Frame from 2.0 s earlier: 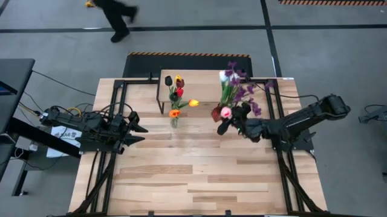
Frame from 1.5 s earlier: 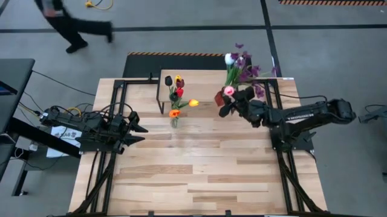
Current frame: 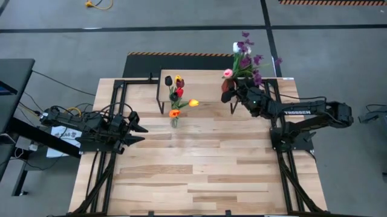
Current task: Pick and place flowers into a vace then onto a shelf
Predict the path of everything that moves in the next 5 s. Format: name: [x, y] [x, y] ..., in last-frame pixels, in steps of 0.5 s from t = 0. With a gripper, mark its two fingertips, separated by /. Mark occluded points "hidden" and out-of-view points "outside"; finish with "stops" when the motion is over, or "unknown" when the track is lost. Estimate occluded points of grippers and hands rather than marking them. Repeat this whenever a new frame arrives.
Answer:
robot's left gripper: [148, 132]/[145, 138] [148, 132]/[145, 138] [148, 132]/[146, 139] [148, 132]/[146, 139] [148, 132]/[146, 139] [148, 132]/[146, 139] [148, 132]/[146, 139] [148, 132]/[146, 139] [156, 139]/[154, 146] [163, 133]/[163, 140] [162, 120]/[164, 127]
robot's right gripper: [227, 79]/[231, 77] [226, 79]/[233, 76] [225, 82]/[232, 78] [222, 85]/[231, 80] [222, 86]/[230, 80] [225, 88]/[234, 82] [226, 96]/[234, 89] [227, 118]/[232, 109] [228, 151]/[229, 141] [225, 160]/[227, 150] [223, 161]/[226, 151]

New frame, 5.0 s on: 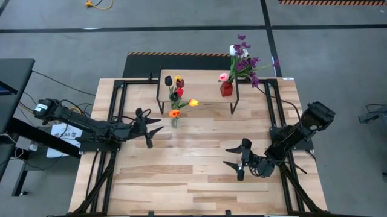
robot's left gripper: [162, 120]/[164, 127] [161, 119]/[164, 128] [164, 118]/[169, 129] [165, 114]/[170, 123] [167, 113]/[173, 123] [169, 112]/[174, 122] [171, 110]/[175, 120] [172, 109]/[175, 119] [172, 110]/[175, 120] [175, 109]/[179, 119] [177, 109]/[181, 119]

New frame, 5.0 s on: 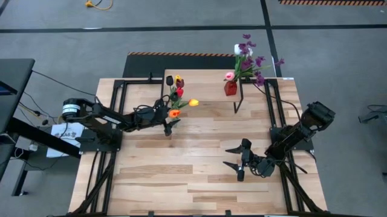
clear glass vase: [174, 119] [174, 119] [175, 120] [175, 121] [176, 122] [176, 123] [173, 118] [168, 111] [164, 103] [167, 95] [171, 86]
multicolored tulip bouquet: [177, 98] [177, 98] [178, 98] [180, 99] [182, 101] [185, 103] [176, 95] [162, 86] [149, 76] [153, 67] [162, 59]
robot's left gripper: [177, 109]/[181, 119] [177, 110]/[181, 119] [178, 111]/[181, 121] [178, 114]/[180, 119] [180, 115]/[181, 121] [181, 117]/[182, 123] [181, 118]/[183, 124] [176, 111]/[177, 117] [165, 93]/[167, 99] [176, 80]/[178, 87] [176, 73]/[179, 79]

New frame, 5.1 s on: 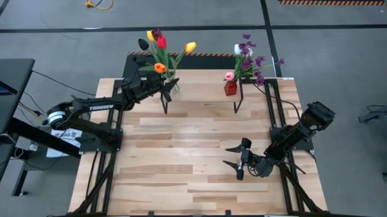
robot's left gripper: [175, 73]/[179, 78] [178, 73]/[181, 78] [177, 72]/[181, 77] [176, 72]/[182, 79] [173, 70]/[180, 79] [167, 76]/[174, 85] [153, 83]/[160, 92] [144, 104]/[146, 114] [148, 121]/[145, 133] [151, 129]/[148, 142] [151, 129]/[149, 142]
robot's right gripper: [223, 161]/[226, 150] [223, 161]/[226, 150] [223, 161]/[226, 150] [223, 161]/[226, 150] [223, 162]/[225, 151] [223, 162]/[225, 151] [223, 162]/[225, 151] [220, 166]/[221, 156] [236, 160]/[230, 148] [242, 153]/[237, 142] [240, 154]/[236, 143]

